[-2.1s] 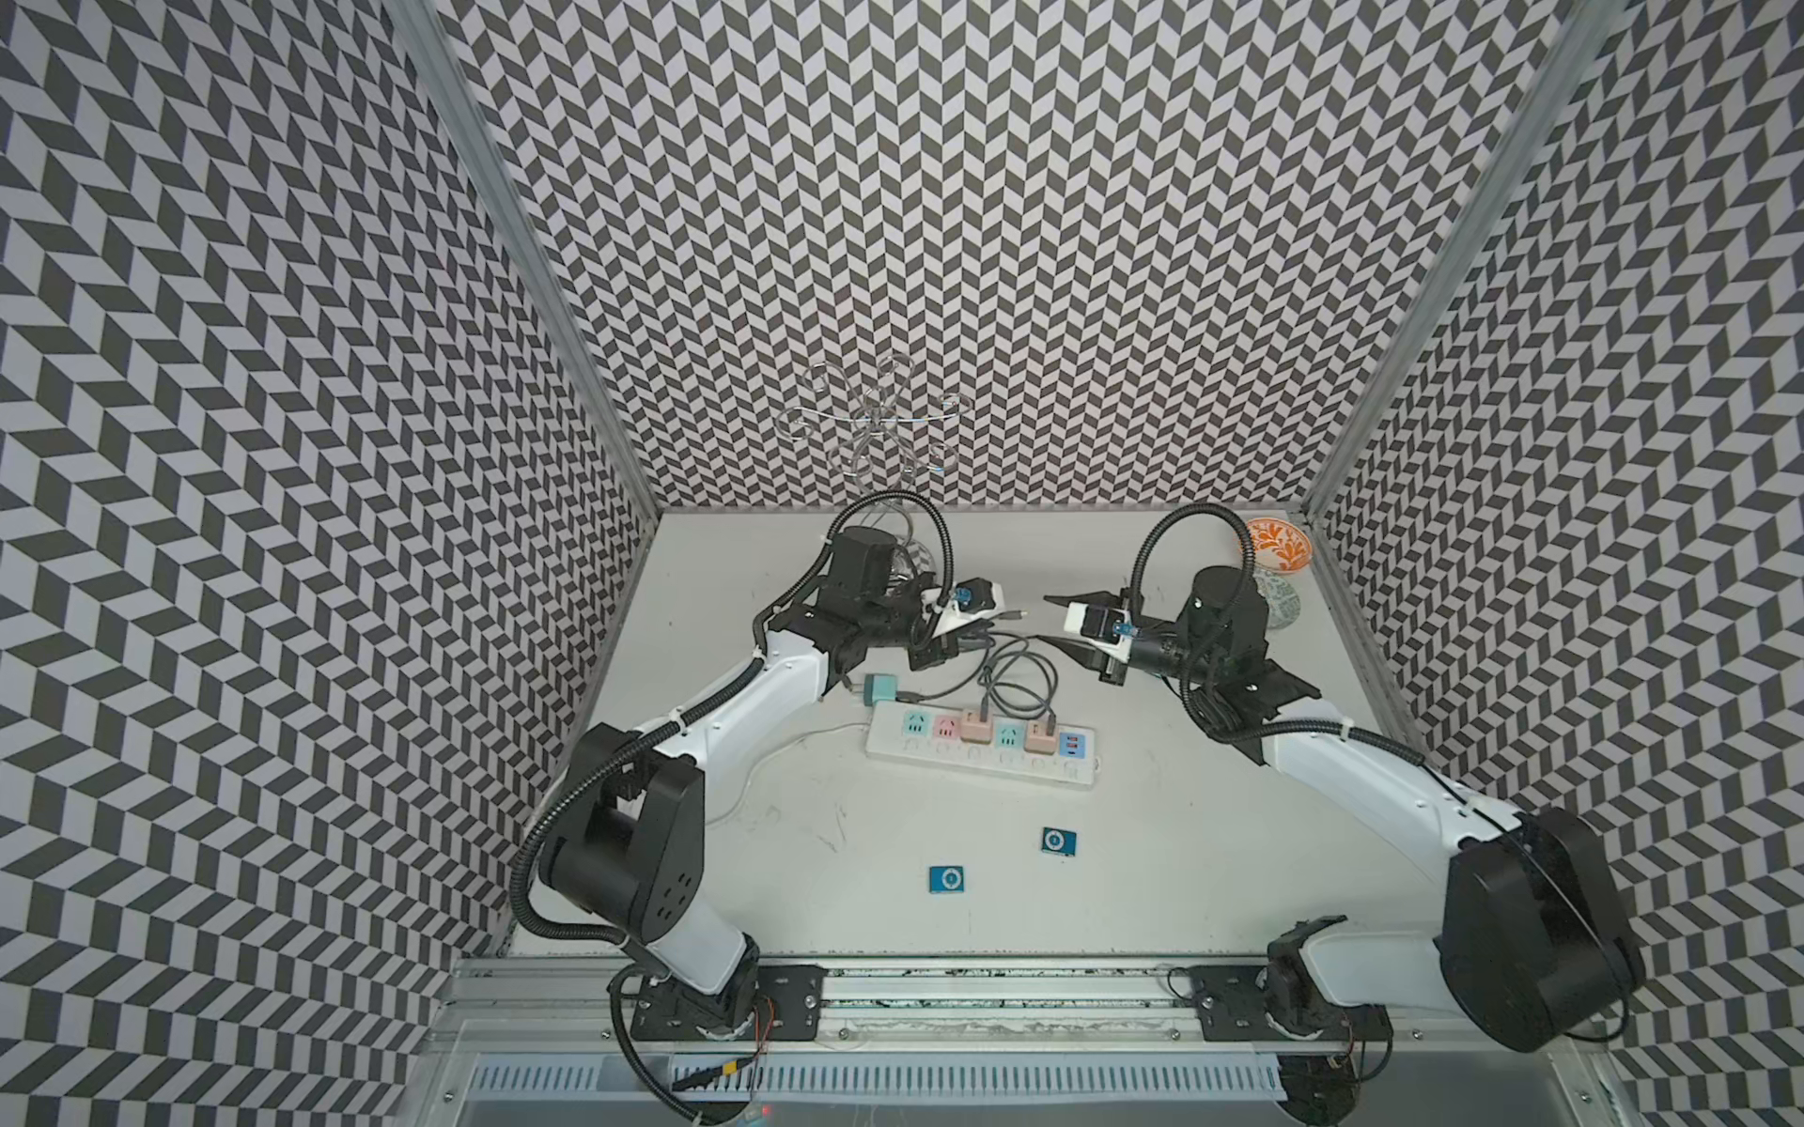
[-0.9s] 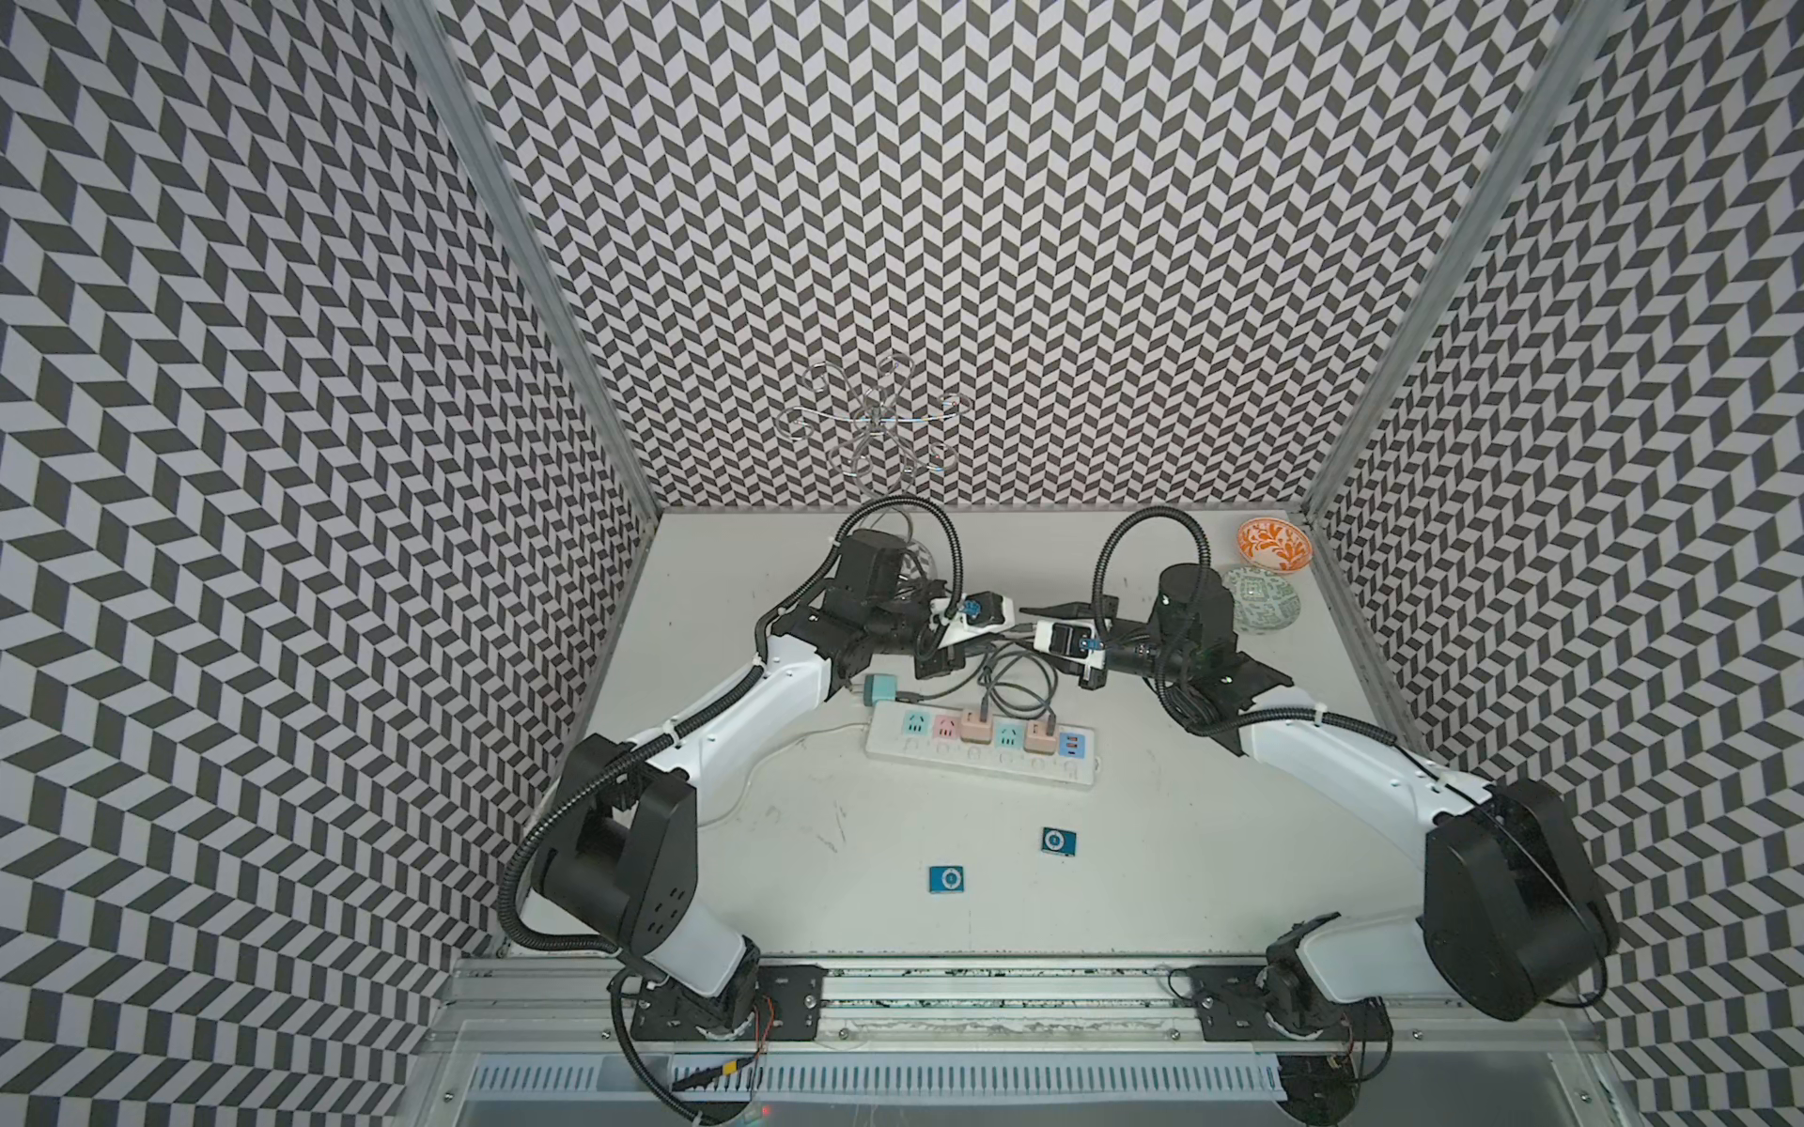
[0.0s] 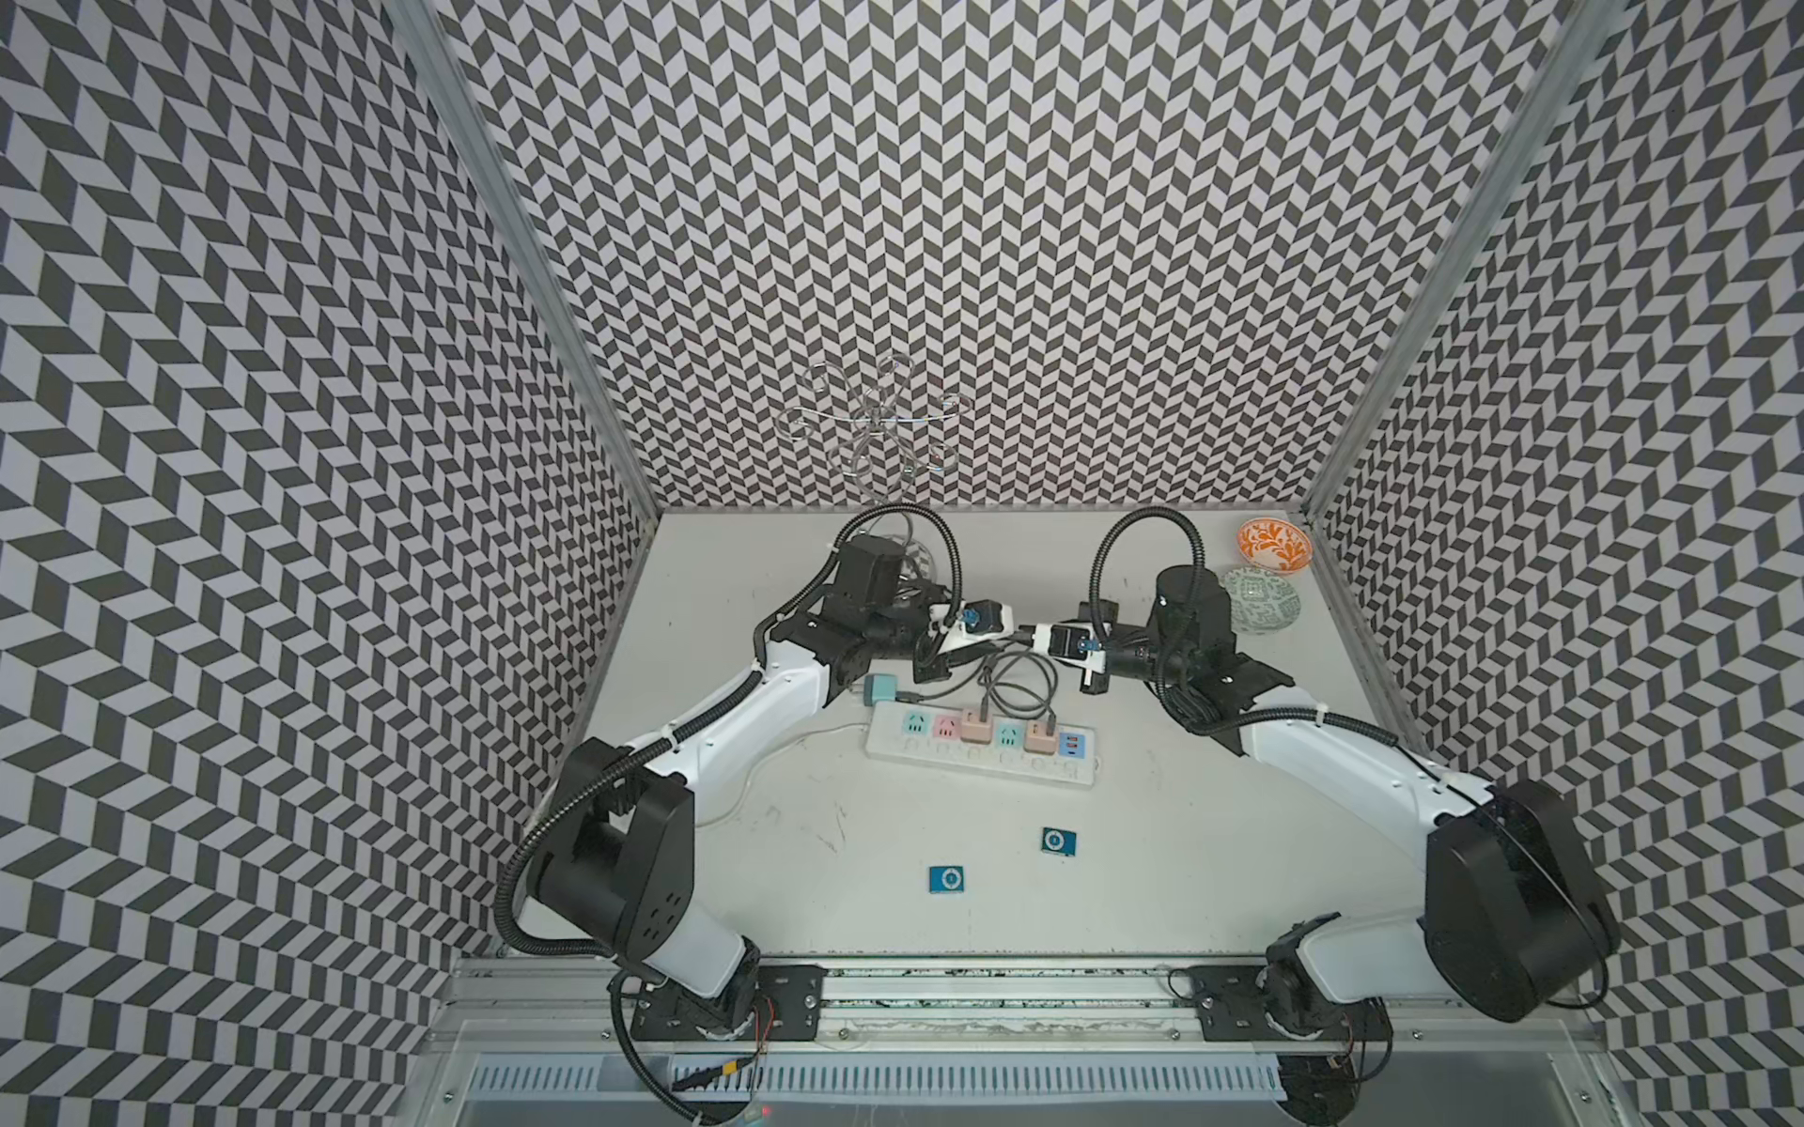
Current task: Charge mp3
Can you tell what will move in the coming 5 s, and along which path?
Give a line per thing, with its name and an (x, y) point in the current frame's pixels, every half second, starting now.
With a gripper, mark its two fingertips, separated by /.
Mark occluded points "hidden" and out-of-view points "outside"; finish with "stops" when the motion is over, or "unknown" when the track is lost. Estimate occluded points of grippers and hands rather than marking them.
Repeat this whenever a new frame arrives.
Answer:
robot's right gripper: (1019, 637)/(1020, 632) (1023, 639)/(1023, 635) (1021, 652)/(1021, 648) (1020, 655)/(1020, 650) (1020, 654)/(1020, 649) (1020, 653)/(1020, 649) (1020, 655)/(1020, 651) (1019, 660)/(1019, 639) (1049, 665)/(1062, 623) (1104, 652)/(1135, 644) (1086, 794)/(1127, 796)

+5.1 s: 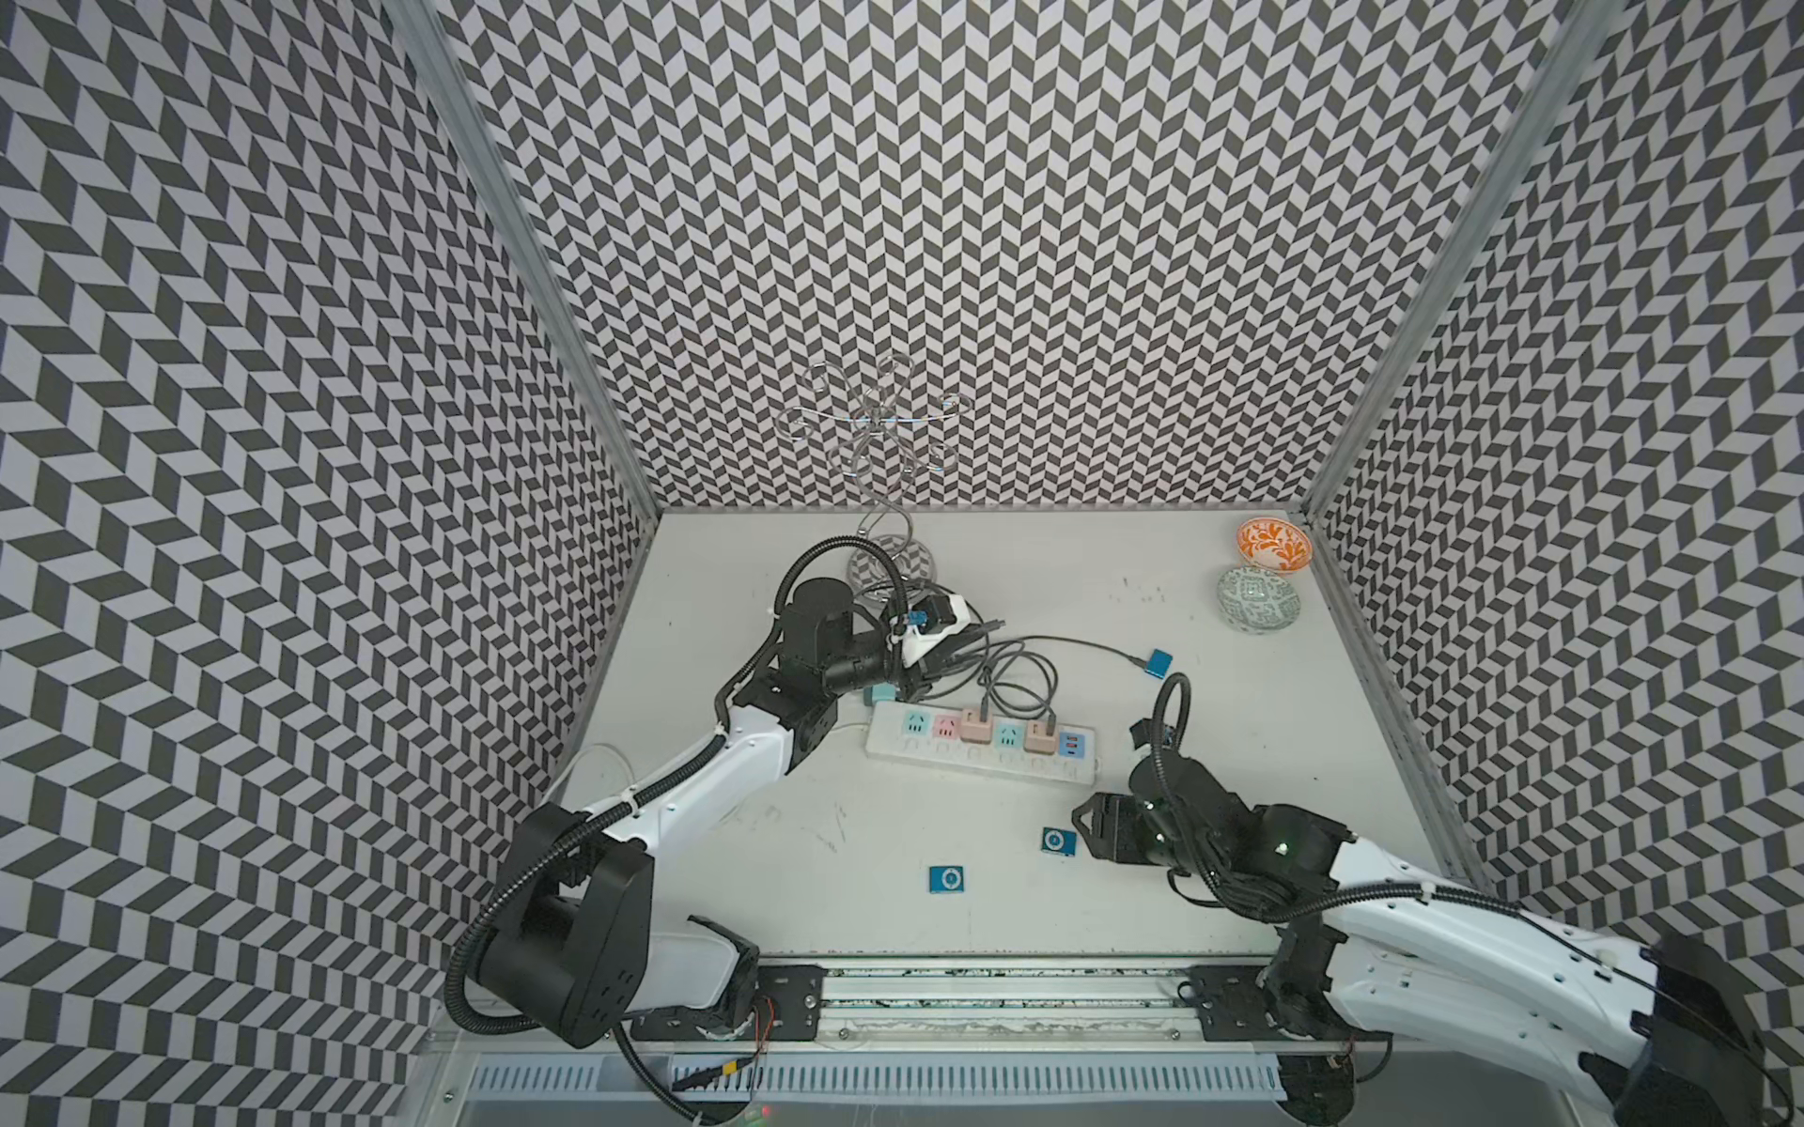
robot's right gripper: (1075, 817)/(1116, 819) (1040, 858)/(1085, 860) (1014, 842)/(1053, 834) (986, 858)/(1014, 836) (982, 849)/(1022, 820) (978, 856)/(1031, 835) (994, 859)/(1050, 841) (1016, 876)/(1061, 856) (1003, 869)/(1038, 849) (1006, 862)/(1029, 848) (1015, 858)/(1030, 850)

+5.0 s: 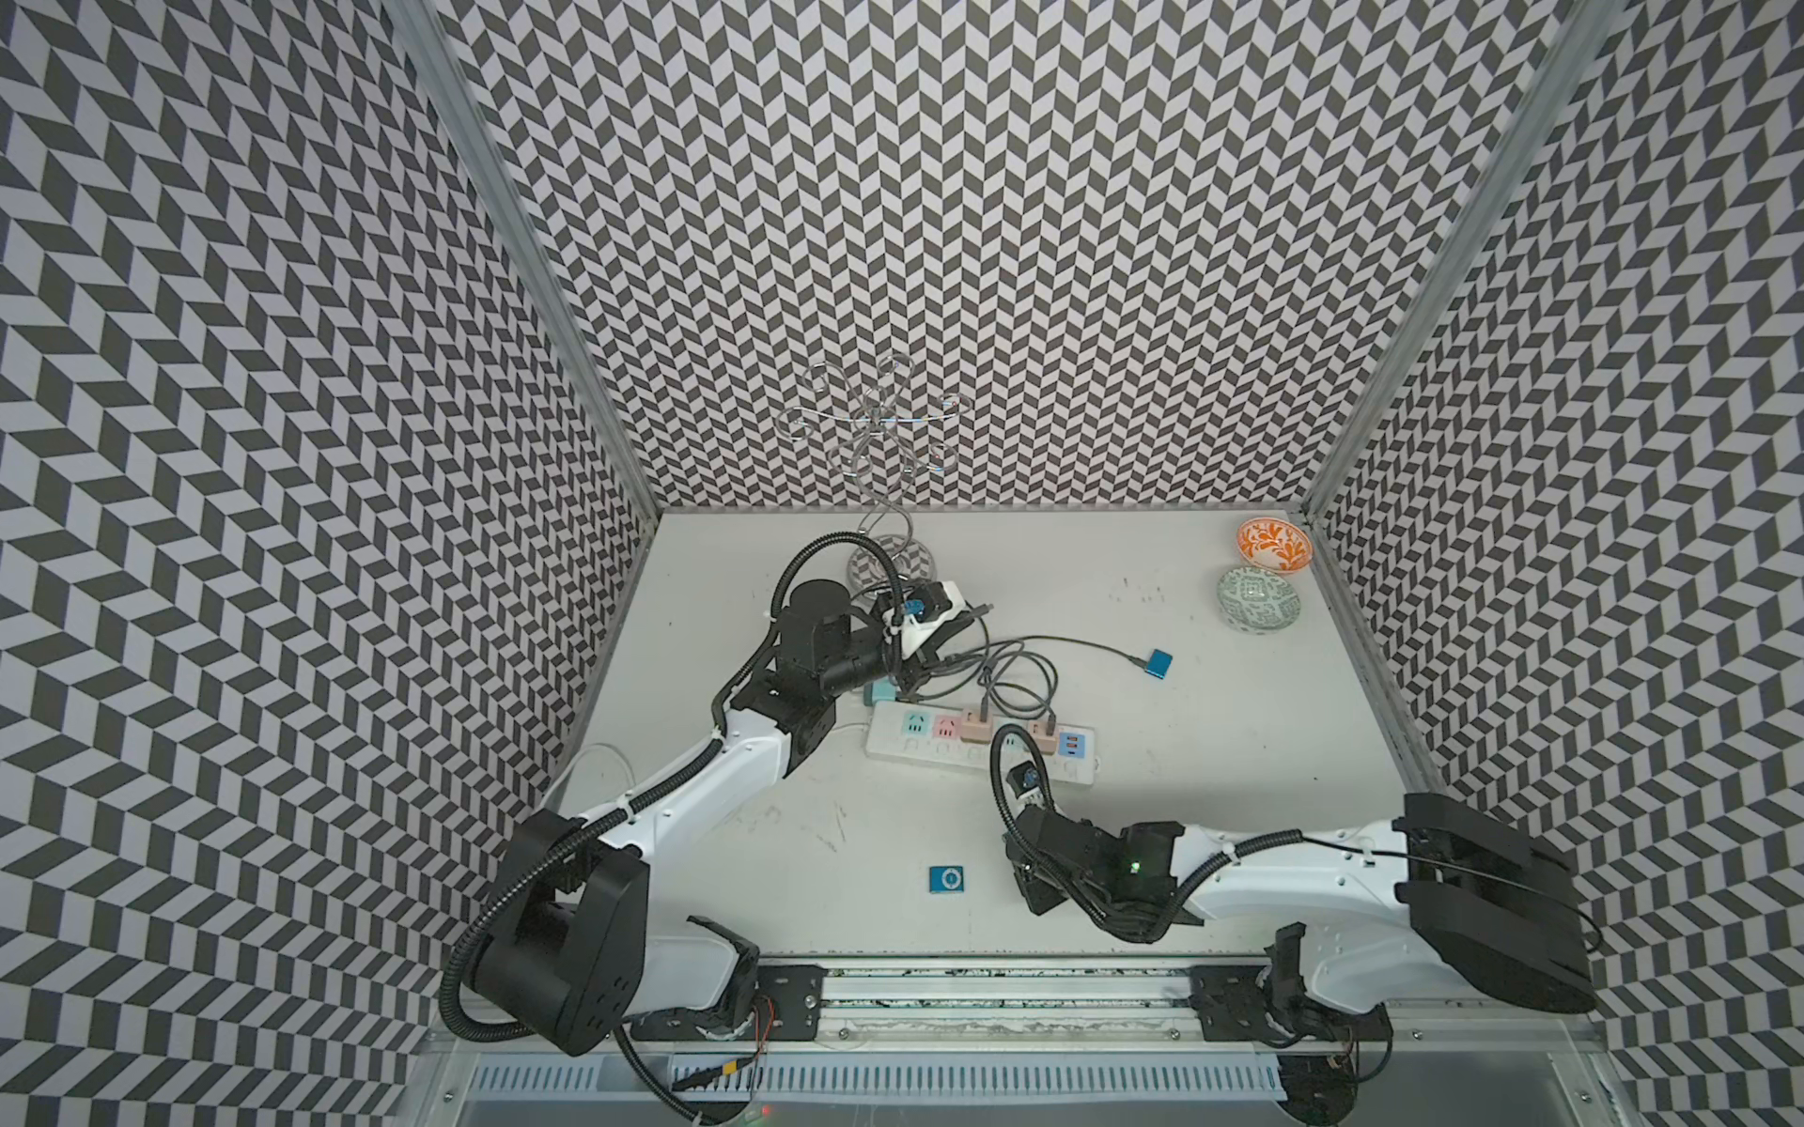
robot's left gripper: (969, 615)/(971, 619) (987, 633)/(990, 637) (1006, 629)/(1008, 634) (1021, 648)/(1022, 652) stops
robot's right gripper: (1017, 856)/(1032, 847) (1082, 680)/(1098, 676) (1056, 640)/(1071, 634) (1049, 644)/(1063, 638) (1048, 644)/(1061, 637) (1047, 647)/(1060, 640) stops

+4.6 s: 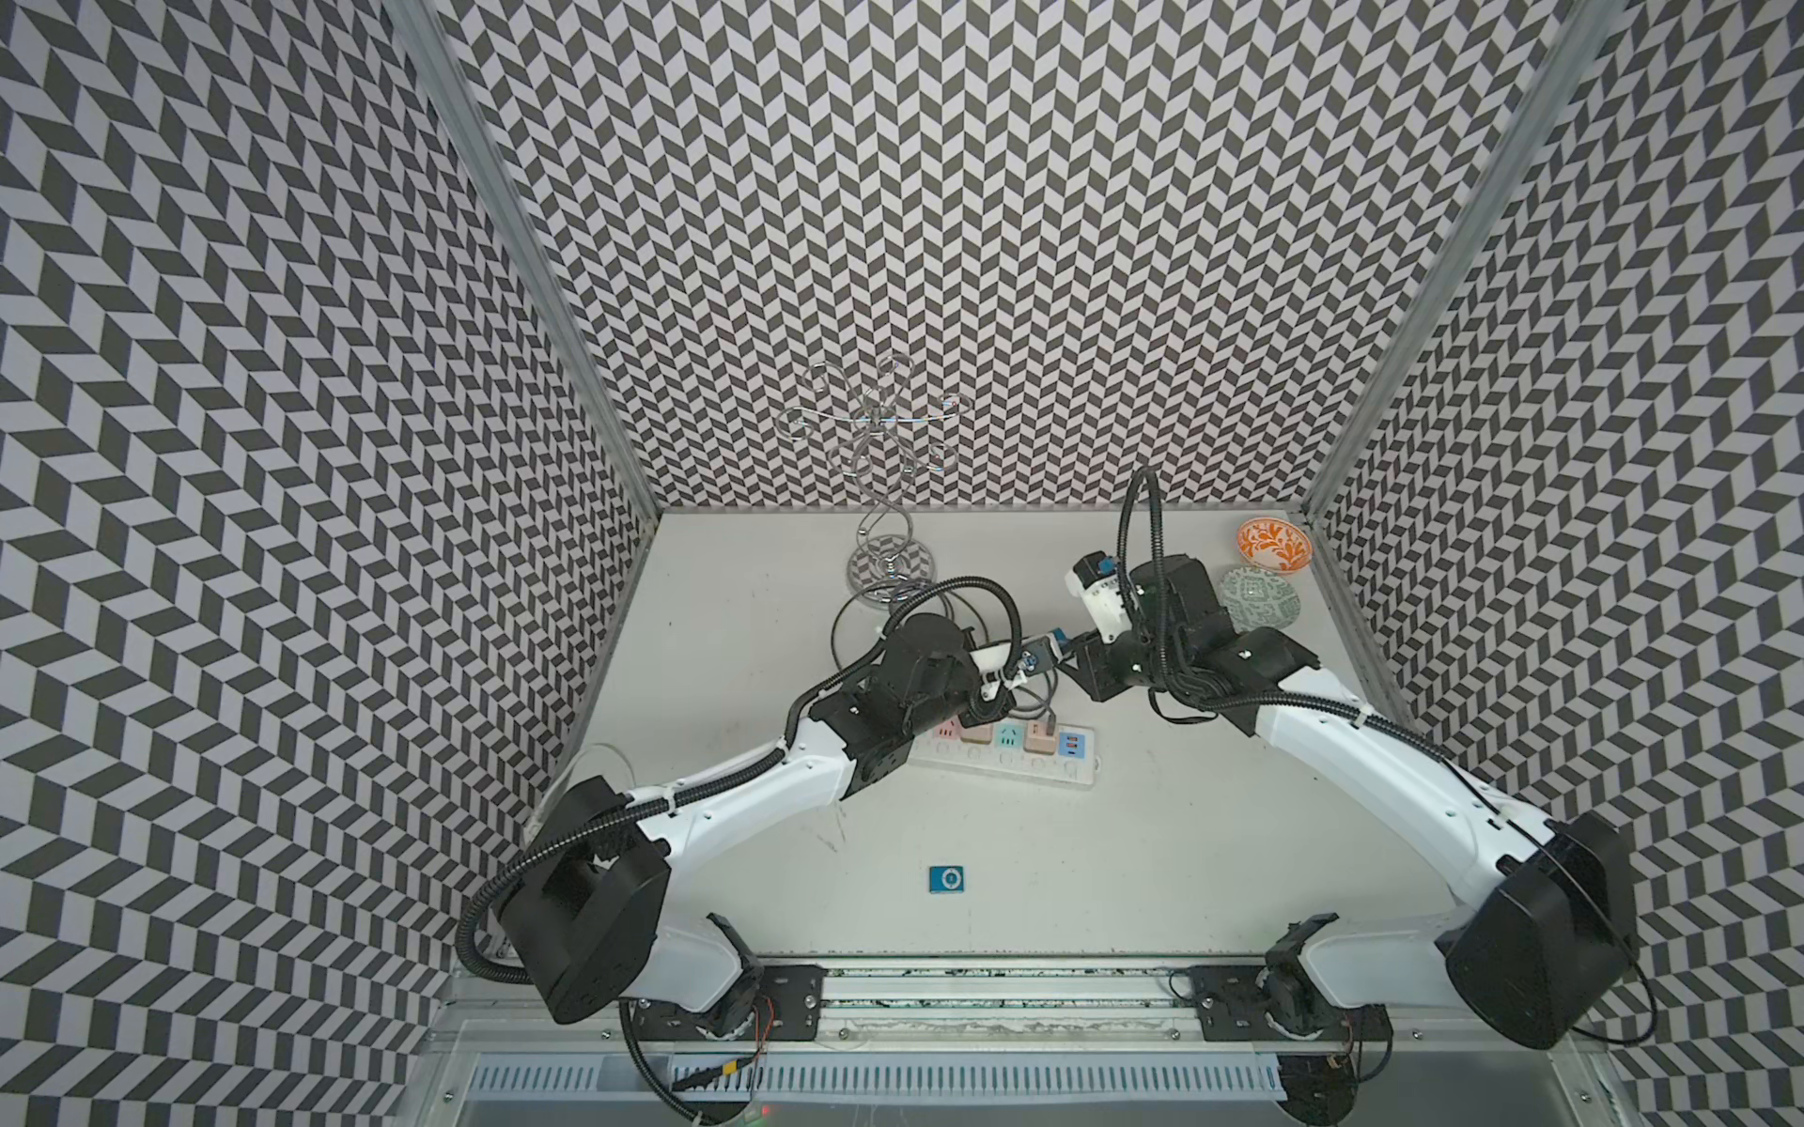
blue mp3 player: (1060, 645) (1060, 645) (1060, 645) (1060, 645) (1060, 647) (1065, 646) (1069, 646) (1071, 645) (1080, 616) (1096, 569) hidden
grey cable with pink plug: (981, 651) (981, 651) (981, 651) (983, 653) (984, 654) (985, 652) (987, 651) (987, 649) (989, 634) (996, 610) (1001, 606)
robot's left gripper: (1022, 650)/(1023, 654) (1022, 650)/(1024, 655) (1022, 651)/(1024, 656) (1023, 655)/(1025, 659) (1025, 658)/(1026, 663) (1033, 651)/(1035, 656) (1038, 655)/(1039, 659) (1038, 659)/(1039, 663) (1020, 594)/(1034, 624) (923, 522)/(962, 561) (845, 596)/(887, 619)
robot's right gripper: (1052, 659)/(1065, 652) (1052, 659)/(1065, 652) (1053, 661)/(1066, 653) (1054, 663)/(1067, 655) (1056, 668)/(1069, 660) (1063, 660)/(1076, 653) (1063, 664)/(1077, 657) (1061, 671)/(1076, 666) (1062, 623)/(1076, 621) (1108, 572)/(1122, 573) (1126, 600)/(1139, 602)

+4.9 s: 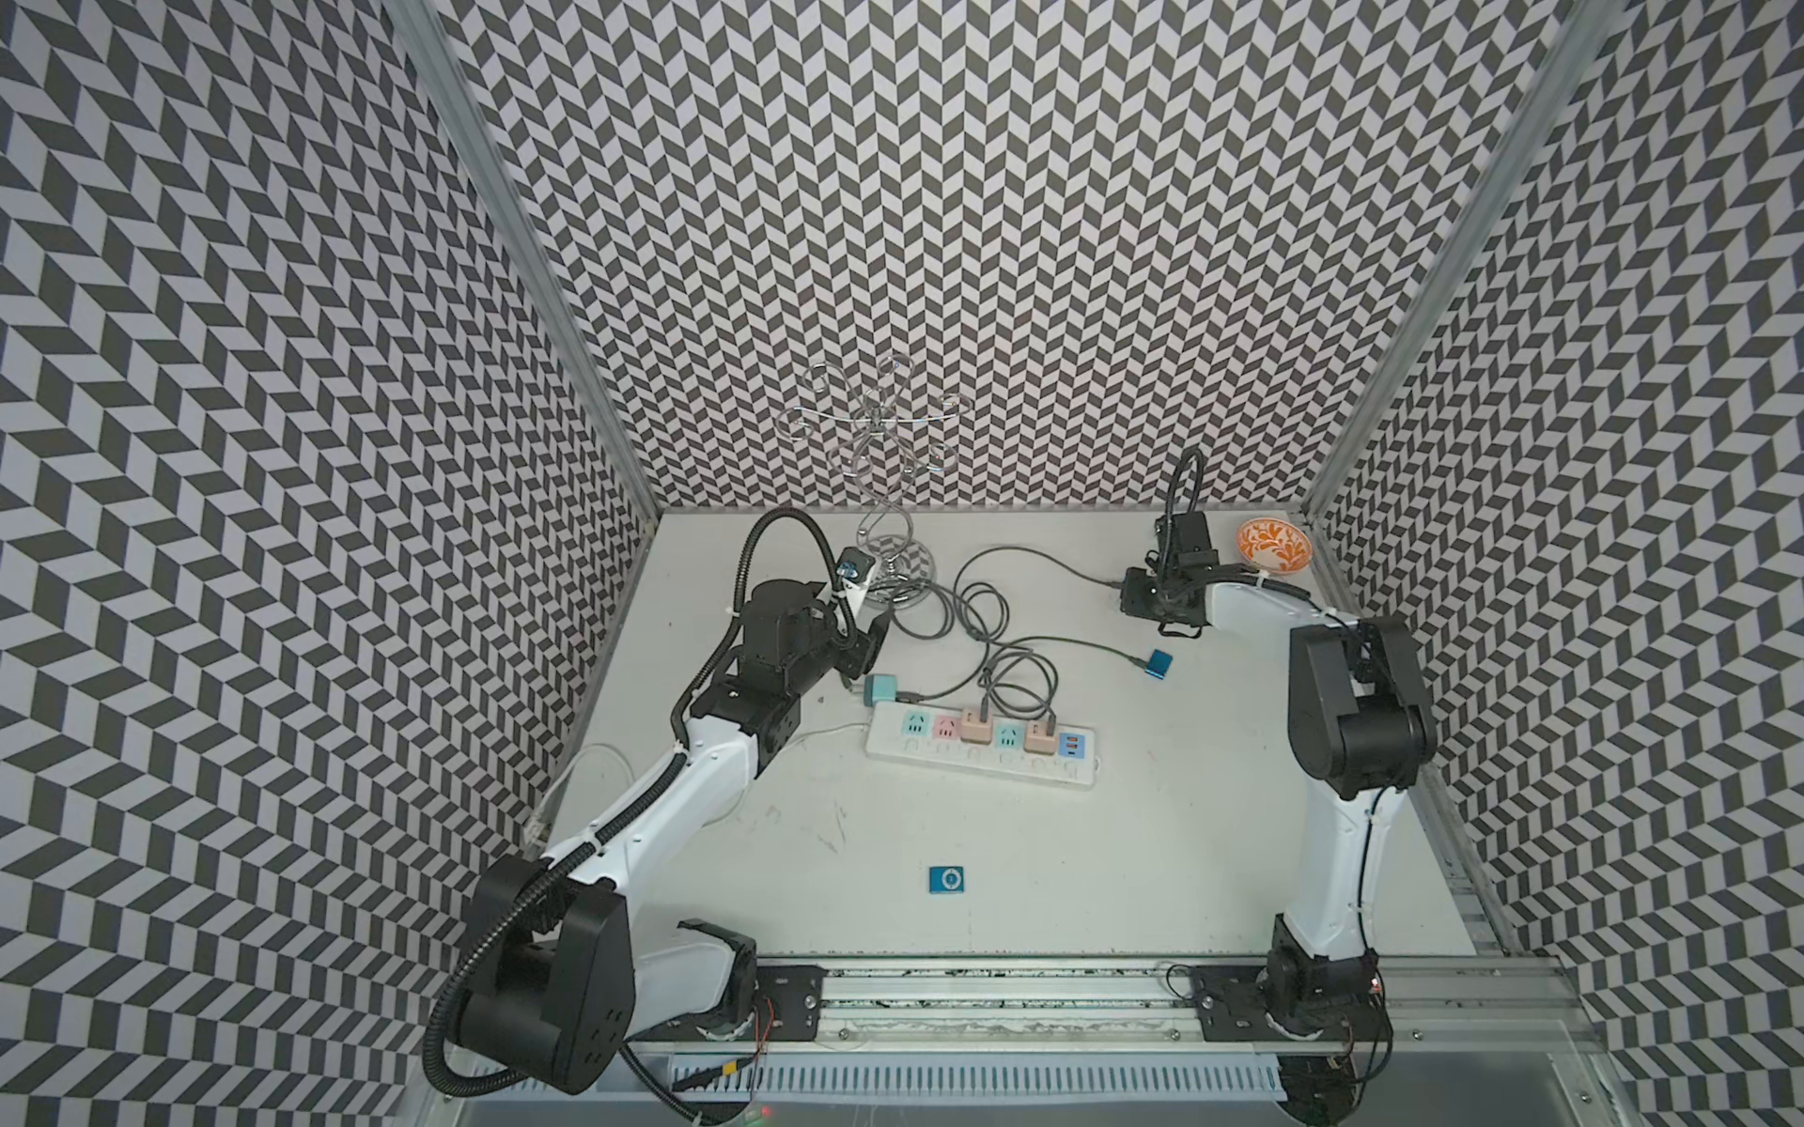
teal charger plug: (882, 687) (882, 687) (882, 687) (885, 696) (888, 700) (889, 684) (893, 681) (901, 670) (899, 627) (894, 588) (888, 577)
grey cable of teal charger: (925, 631) (925, 631) (925, 631) (927, 631) (930, 631) (930, 628) (931, 627) (932, 620) (928, 607) (921, 593) (911, 582)
robot's left gripper: (849, 587)/(891, 611) (862, 646)/(898, 660) (830, 622)/(856, 652) (848, 682)/(862, 721) (875, 691)/(886, 732) (871, 658)/(878, 697) (886, 659)/(889, 697) (899, 671)/(902, 699) (897, 643)/(907, 672) (874, 568)/(898, 592) (874, 577)/(901, 599)
robot's right gripper: (1125, 595)/(1138, 597) (1119, 607)/(1146, 611) (1110, 602)/(1156, 607) (1109, 591)/(1162, 598) (1109, 595)/(1161, 603) (1103, 597)/(1156, 604) (1097, 600)/(1150, 604) (1093, 593)/(1142, 597) (1086, 591)/(1128, 595) (1044, 534)/(1075, 523) (955, 578)/(974, 558)

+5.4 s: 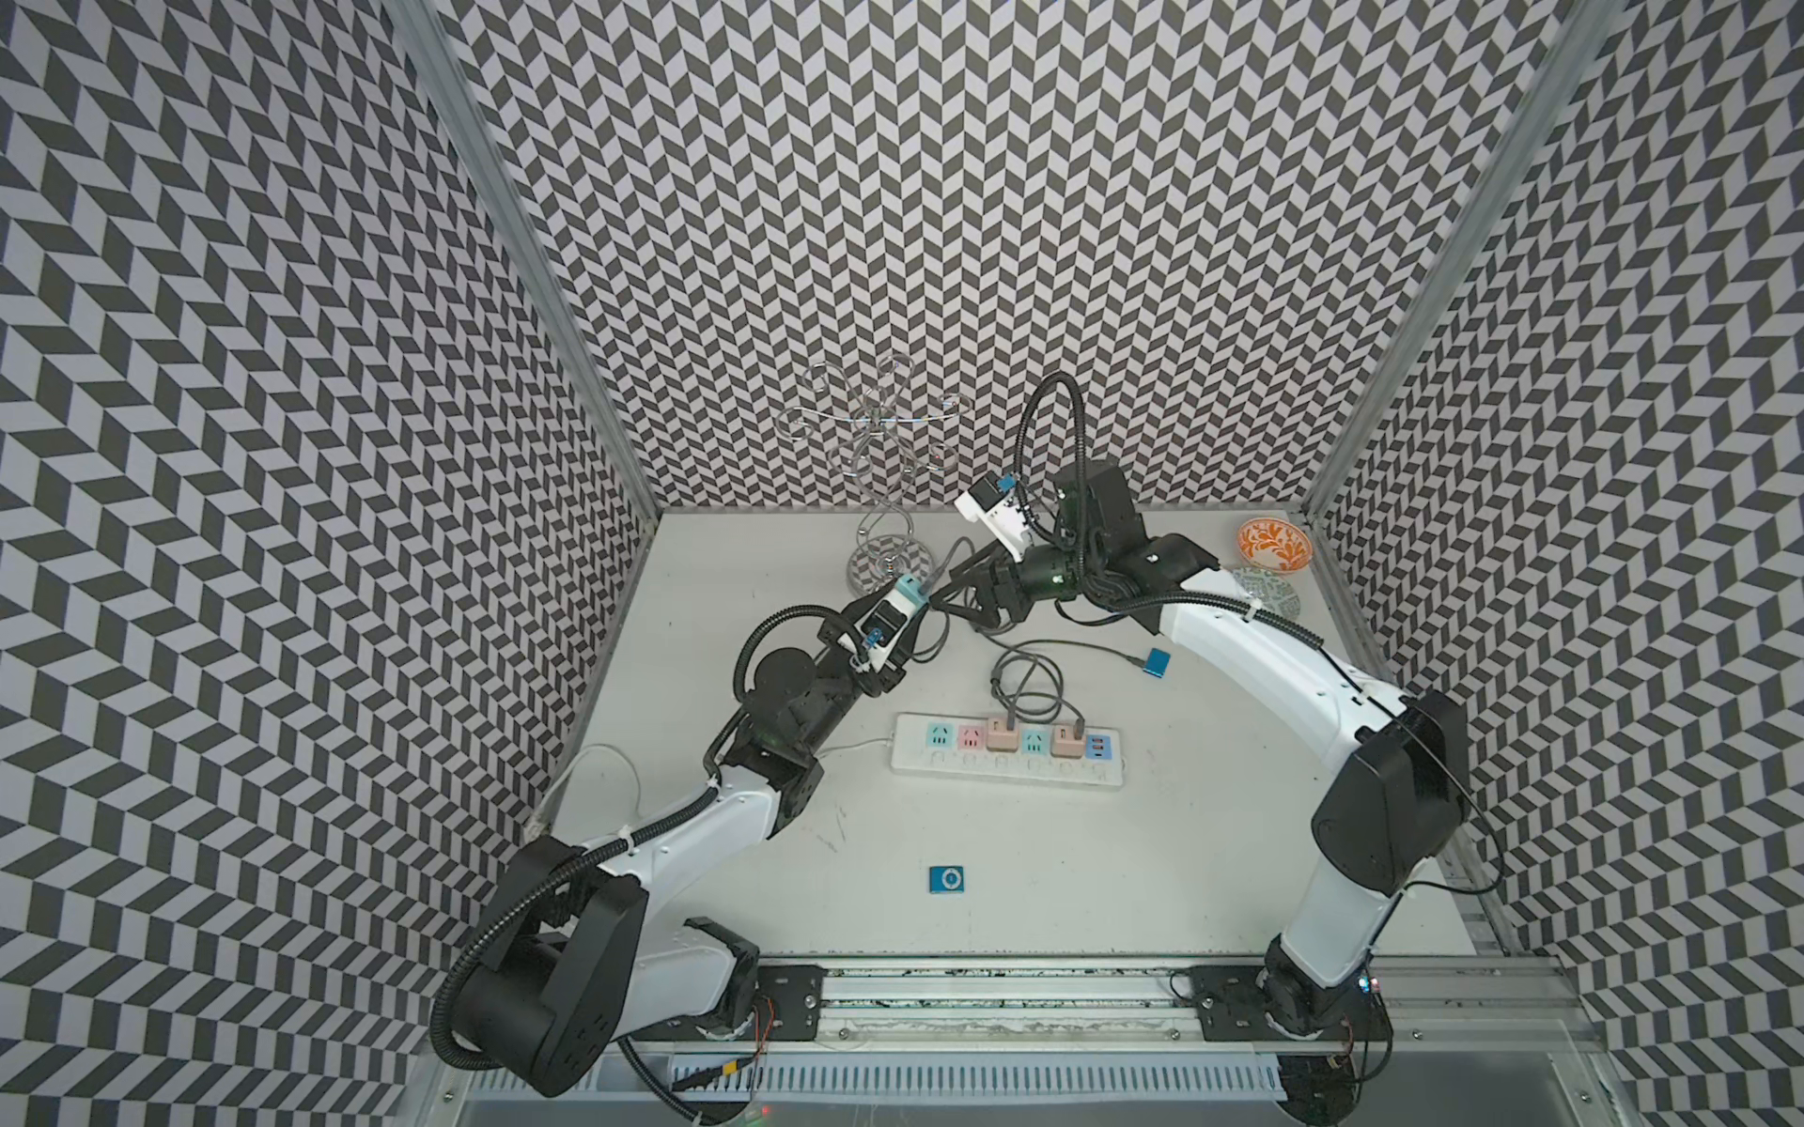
teal charger plug: (910, 586) (917, 590) (923, 615) (930, 654) (936, 687) (938, 700) (940, 714) stops
grey cable of teal charger: (925, 600) (929, 608) (929, 617) (926, 626) (925, 634) stops
robot's left gripper: (895, 580)/(923, 603) (906, 585)/(934, 607) (911, 587)/(938, 609) (821, 561)/(881, 596) (740, 575)/(802, 590) stops
robot's right gripper: (931, 601)/(948, 577) (916, 605)/(931, 585) (917, 602)/(924, 595) (958, 580)/(965, 571) (937, 708)/(940, 694) (932, 723)/(934, 709) (941, 729)/(943, 714) (937, 738)/(938, 722) (933, 736)/(935, 721) (944, 725)/(947, 710) (946, 731)/(949, 715)

